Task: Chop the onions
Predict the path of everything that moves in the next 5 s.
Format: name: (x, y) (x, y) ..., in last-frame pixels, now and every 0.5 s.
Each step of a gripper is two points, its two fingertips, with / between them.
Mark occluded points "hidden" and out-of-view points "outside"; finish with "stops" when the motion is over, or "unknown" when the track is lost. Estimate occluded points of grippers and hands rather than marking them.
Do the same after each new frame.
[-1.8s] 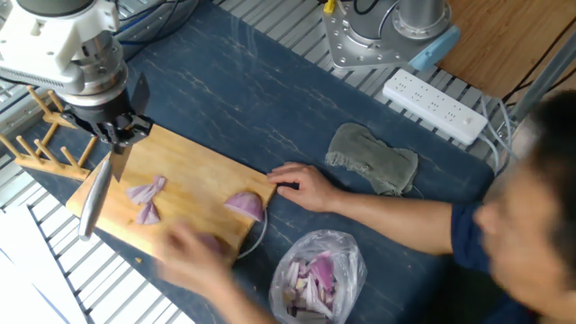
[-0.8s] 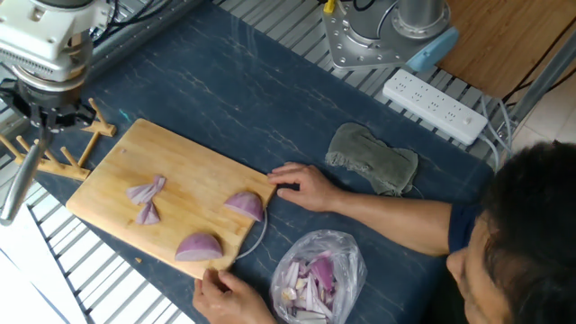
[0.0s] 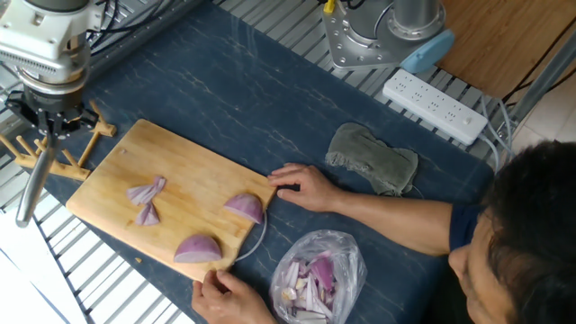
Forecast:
steel cleaver: (51, 142) (56, 139) (66, 135) (75, 133) (80, 135) (85, 133) (90, 130) (90, 129) (88, 128) (89, 128) (79, 123)
gripper: (54, 138)/(53, 138) (58, 135)/(57, 135) (70, 128)/(69, 128) (81, 126)/(80, 126) (84, 130)/(83, 130) (91, 126)/(90, 126) (94, 124)/(93, 124) (96, 125)/(95, 125) (94, 124)/(93, 124) (98, 122)/(97, 122) (83, 116)/(83, 116)

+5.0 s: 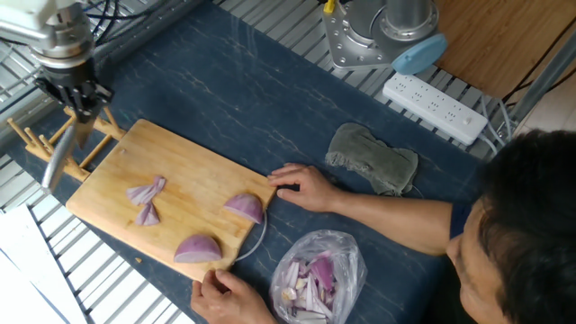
steel cleaver: (79, 123) (72, 121) (68, 125) (68, 132) (69, 136) (73, 136) (75, 137) stops
gripper: (86, 117)/(85, 117) (77, 115)/(76, 115) (73, 125)/(72, 125) (68, 133)/(68, 133) (69, 137)/(68, 137) (77, 137)/(72, 135) (80, 138)/(72, 135) (88, 141)/(68, 135) (93, 140)/(67, 133) (93, 140)/(62, 132) (93, 140)/(60, 131)

